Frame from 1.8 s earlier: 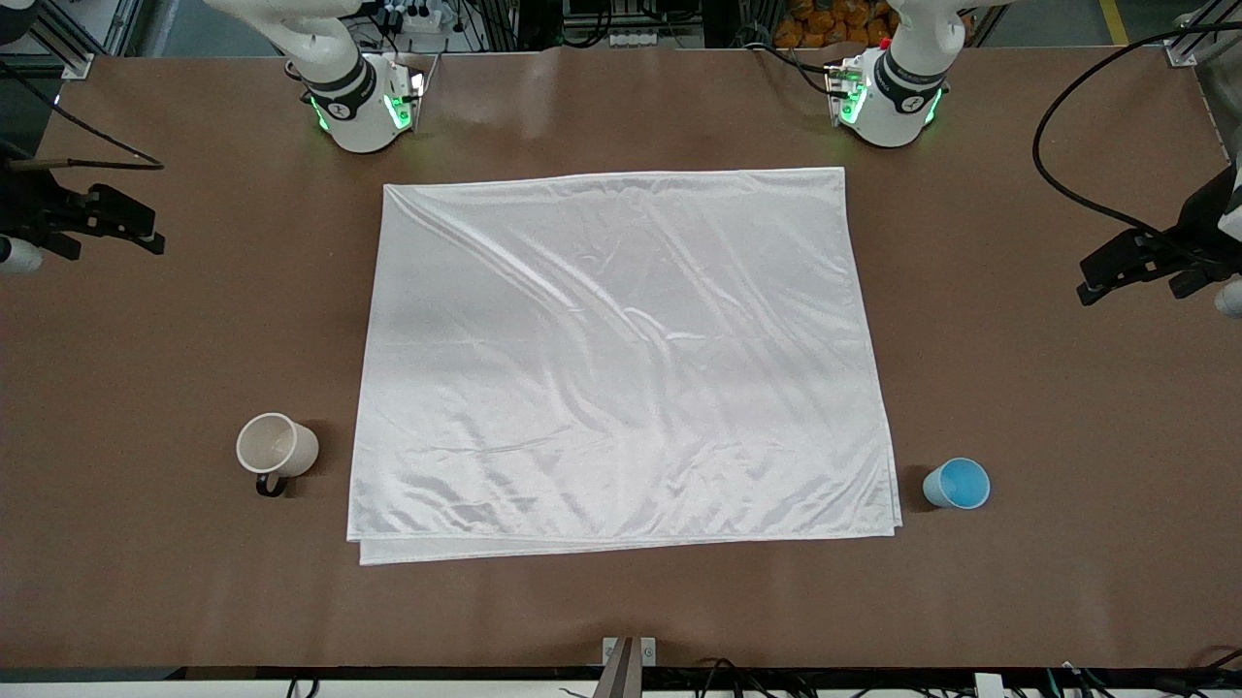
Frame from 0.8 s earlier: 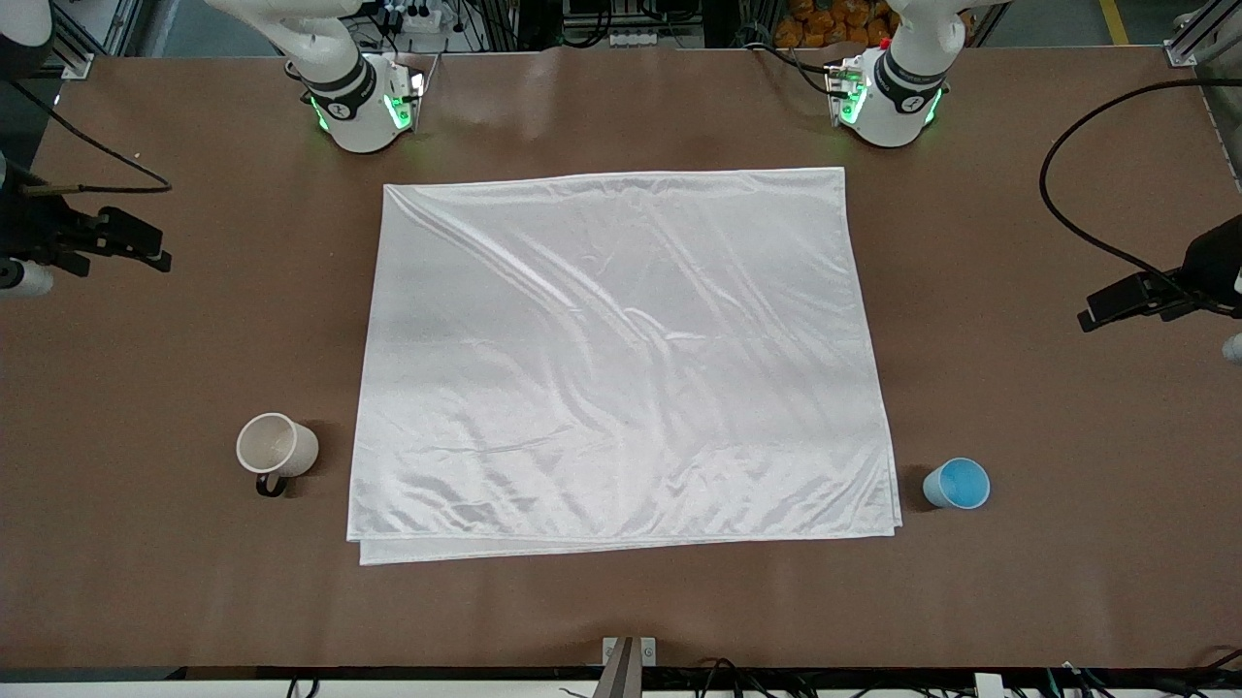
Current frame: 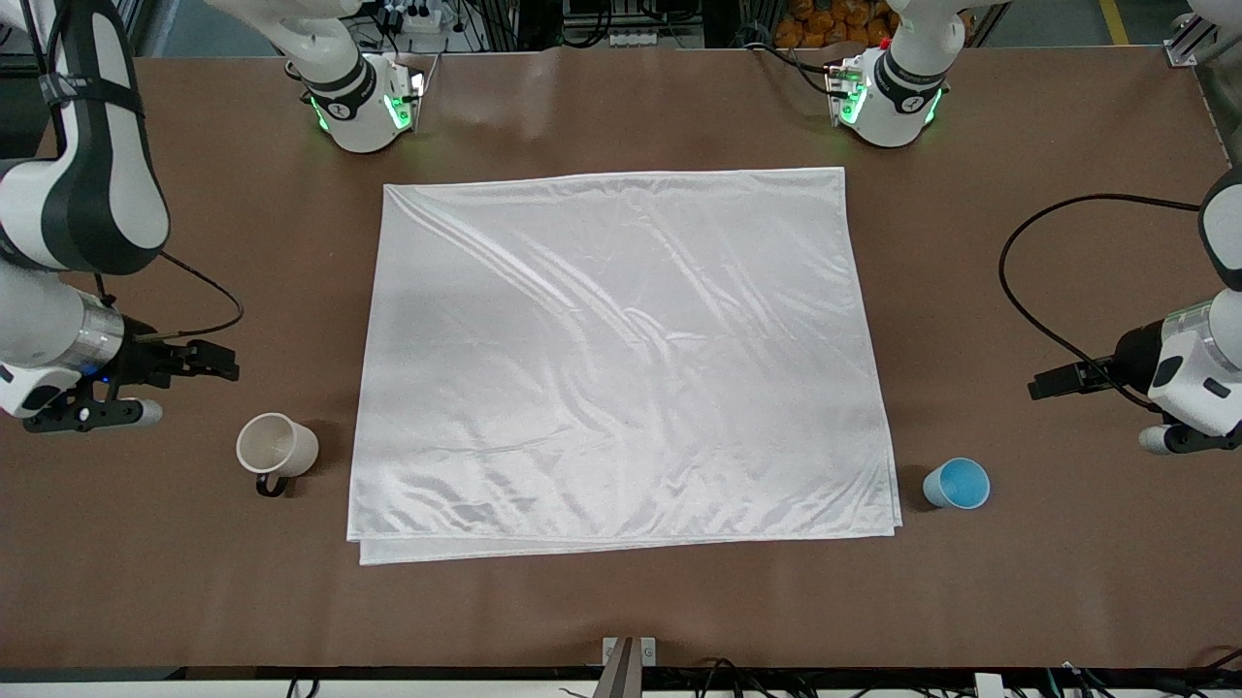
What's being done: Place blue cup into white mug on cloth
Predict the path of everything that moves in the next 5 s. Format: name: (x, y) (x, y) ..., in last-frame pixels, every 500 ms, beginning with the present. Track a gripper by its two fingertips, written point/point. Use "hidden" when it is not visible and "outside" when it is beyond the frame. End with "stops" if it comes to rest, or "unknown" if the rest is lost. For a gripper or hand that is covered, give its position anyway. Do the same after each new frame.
white mug with black handle: (277, 450) (277, 450) (277, 450) (279, 448) (280, 446) (285, 442) (300, 434) (316, 427) (371, 413) (426, 399) (486, 382)
robot's left gripper: (1034, 393)/(1096, 383) (1019, 448)/(1081, 439) (982, 475)/(1040, 469) (966, 479)/(1021, 473) (957, 487)/(1009, 481) (962, 487)/(990, 483) (971, 488)/(973, 488) stops
robot's right gripper: (171, 381)/(234, 374) (194, 423)/(254, 416) (220, 463)/(277, 457) (241, 476)/(294, 473) (248, 476)/(299, 474) (263, 478)/(296, 477) (281, 478)/(291, 478) (315, 467)/(326, 465) (351, 459)/(361, 458) (438, 440)/(449, 440) (482, 427)/(493, 428)

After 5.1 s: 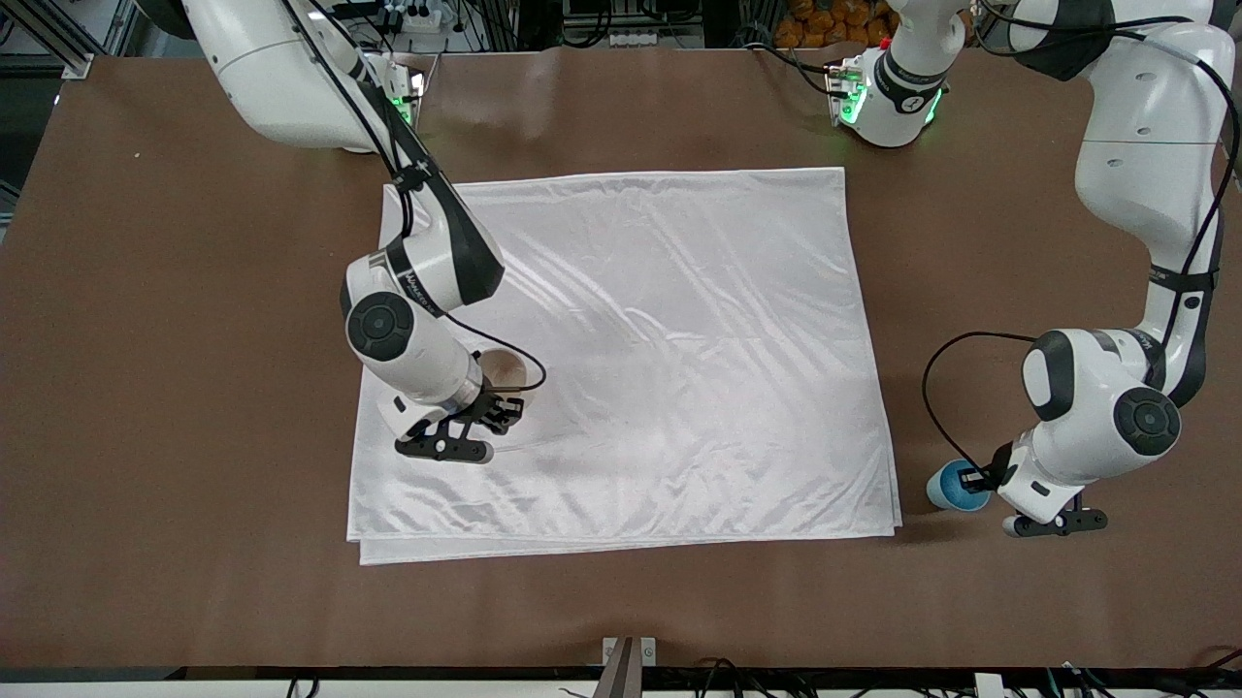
white mug with black handle: (499, 378) (541, 368) (584, 359) (596, 361) stops
blue cup: (959, 487) (959, 487) (959, 487) (959, 487) (959, 487) (959, 487) (962, 492) (941, 492) (887, 481) (798, 443) (712, 399)
robot's left gripper: (971, 488)/(973, 488) (971, 488)/(973, 488) (971, 488)/(973, 488) (971, 488)/(973, 488) (971, 488)/(973, 488) (971, 489)/(973, 488) (976, 495)/(978, 495) (961, 500)/(963, 500) (902, 487)/(905, 487) (815, 449)/(818, 449) (734, 401)/(736, 400)
robot's right gripper: (492, 424)/(503, 424) (530, 411)/(541, 413) (575, 400)/(586, 401) (593, 400)/(604, 401) (573, 401)/(616, 404) (525, 433)/(577, 443) (432, 465)/(486, 470) (331, 467)/(388, 459) (296, 445)/(353, 437) (289, 398)/(346, 392) (285, 353)/(343, 349)

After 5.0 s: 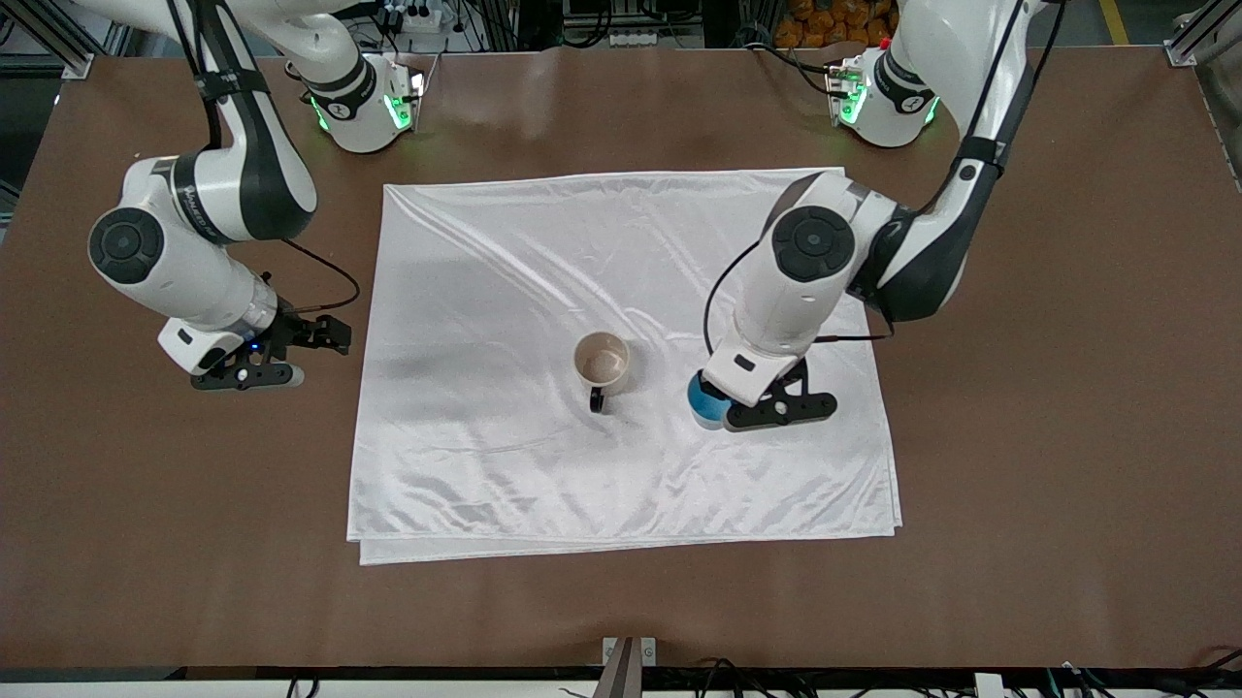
blue cup: (712, 399) (646, 361) (629, 358) (611, 355) (594, 353) stops
robot's left gripper: (734, 401)/(736, 400) (669, 360)/(672, 360) (644, 351)/(646, 350) (626, 360)/(628, 359) (612, 349)/(614, 349) (616, 351)/(619, 350) (610, 352)/(625, 348) (601, 373)/(654, 357) (670, 366)/(730, 342) (818, 357)/(884, 327) (943, 362)/(1019, 340)
robot's right gripper: (285, 353)/(343, 349) (276, 328)/(333, 325) (226, 295)/(286, 295) (159, 256)/(228, 256) (111, 216)/(187, 215) (117, 229)/(193, 227) (113, 237)/(189, 235) (111, 240)/(187, 239) stops

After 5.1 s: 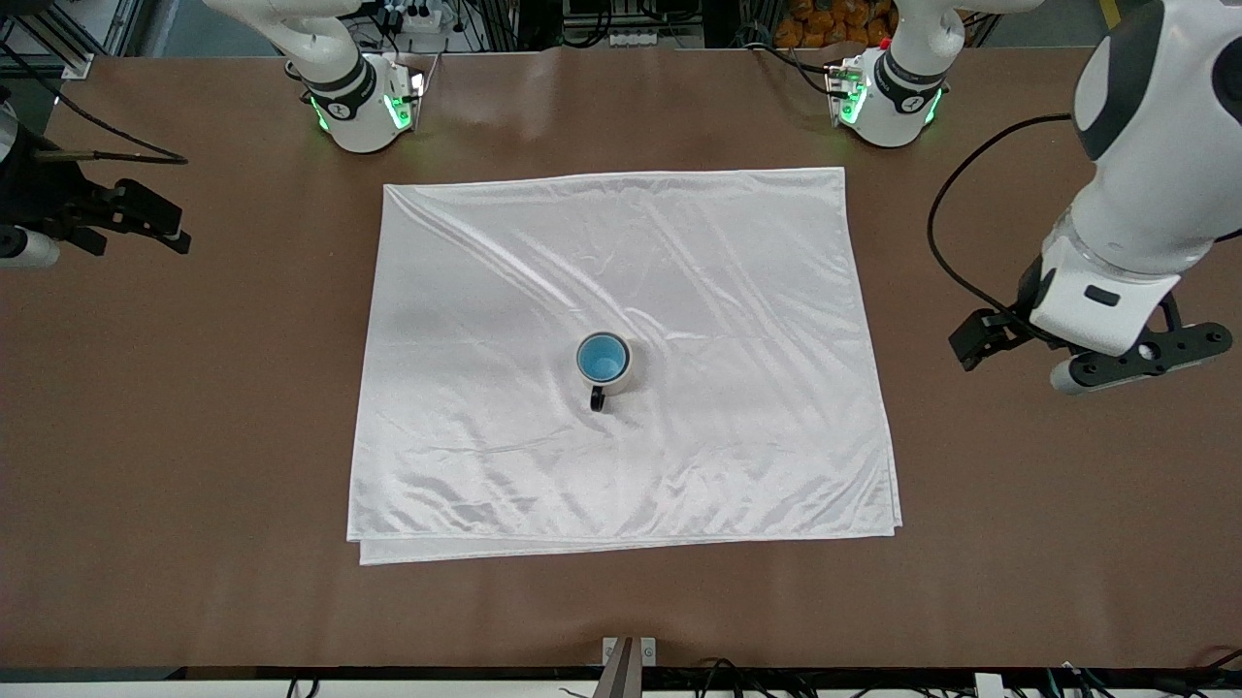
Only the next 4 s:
robot's left gripper: (967, 364)/(1044, 343) (1048, 368)/(1126, 351) (1071, 375)/(1143, 356) (1073, 356)/(1148, 339) (1071, 328)/(1149, 313) (1075, 322)/(1154, 310) (1079, 313)/(1159, 301) (1072, 303)/(1150, 291) (1067, 296)/(1145, 284)

